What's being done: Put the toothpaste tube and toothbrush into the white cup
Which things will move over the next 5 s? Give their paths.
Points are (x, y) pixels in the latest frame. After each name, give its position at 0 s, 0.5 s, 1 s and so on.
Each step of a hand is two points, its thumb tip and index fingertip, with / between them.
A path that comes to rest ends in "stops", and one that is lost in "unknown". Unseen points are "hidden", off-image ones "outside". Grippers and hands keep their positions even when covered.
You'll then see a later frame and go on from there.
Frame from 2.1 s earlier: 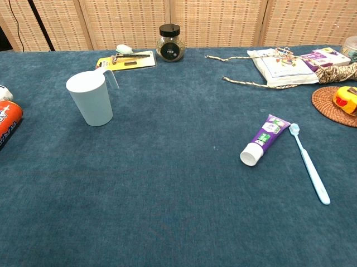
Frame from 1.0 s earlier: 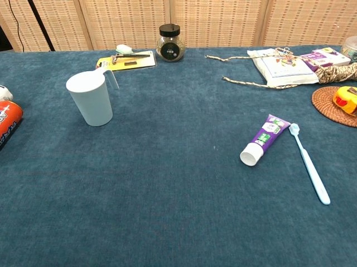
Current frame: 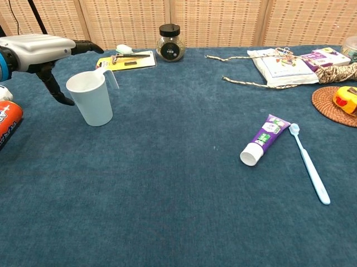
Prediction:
white plastic cup with handle: (91, 97) (92, 96) (92, 95) (95, 90) (120, 73) (177, 76) (197, 89) (200, 95) stops
left robot hand: (73, 104)/(103, 52) (84, 108)/(112, 62) (85, 106)/(108, 66) (88, 101)/(108, 63) (114, 84)/(133, 50) (171, 86)/(189, 52) (194, 102)/(212, 60) (201, 115)/(222, 60) (185, 97)/(207, 35) (99, 68)/(119, 5) (11, 54)/(25, 0)

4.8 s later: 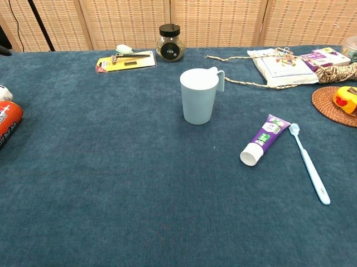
purple toothpaste tube: (264, 140) (264, 140) (264, 140) (264, 140) (263, 139) (256, 138) (255, 115) (261, 45) (231, 9) (185, 14) (188, 27)
light blue toothbrush: (310, 165) (310, 165) (310, 165) (310, 165) (310, 165) (312, 171) stops
right robot hand: outside (316, 141)/(271, 81) (288, 148)/(247, 102) (275, 154)/(242, 122) (265, 156)/(242, 136) (252, 152)/(239, 138) (250, 124)/(241, 108) (255, 39)/(247, 33) outside (180, 0)/(184, 0) (182, 1)/(187, 0)

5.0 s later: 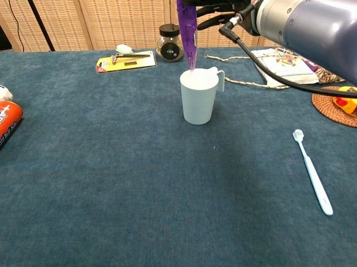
purple toothpaste tube: (188, 27) (189, 37) (190, 47) (191, 66) (190, 75) (190, 81) stops
right robot hand: (182, 1)/(187, 0) (184, 17)/(191, 5) (184, 34)/(190, 20) (186, 58)/(191, 42) (186, 68)/(191, 52) (193, 65)/(189, 49) (229, 44)/(223, 16) (293, 101)/(274, 55) (340, 168)/(295, 103) (337, 188)/(285, 126) (333, 198)/(277, 141)

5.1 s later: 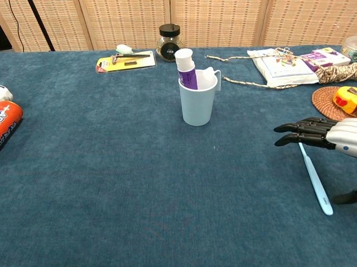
light blue toothbrush: (313, 173) (308, 170) (307, 168) (307, 168) (308, 168) (308, 168) (309, 168) (307, 165) (307, 159) (301, 142) (271, 70)
right robot hand: (332, 200)/(276, 145) (311, 204)/(259, 151) (277, 185)/(238, 138) (281, 179)/(254, 148) (280, 178)/(263, 159) (278, 178)/(266, 164) (279, 178)/(272, 167) (280, 177)/(276, 169) (282, 173)/(277, 165) (284, 143)/(278, 132) (273, 55)/(270, 46)

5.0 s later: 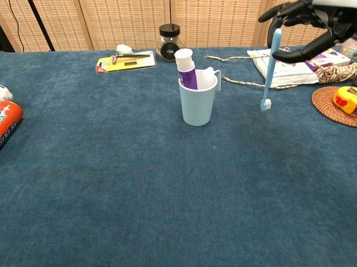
light blue toothbrush: (271, 70) (257, 35) (237, 18) (218, 23) (216, 30) (209, 33) (204, 27) (204, 34) (207, 44) (214, 77) (206, 75)
right robot hand: (273, 55)/(270, 46) (266, 12)/(263, 4) outside outside (216, 1)/(215, 0) (208, 3)/(207, 0) (205, 0)/(205, 0) (204, 2)/(205, 0) (205, 22)/(206, 13) (214, 33)/(206, 23) (255, 4)/(249, 0)

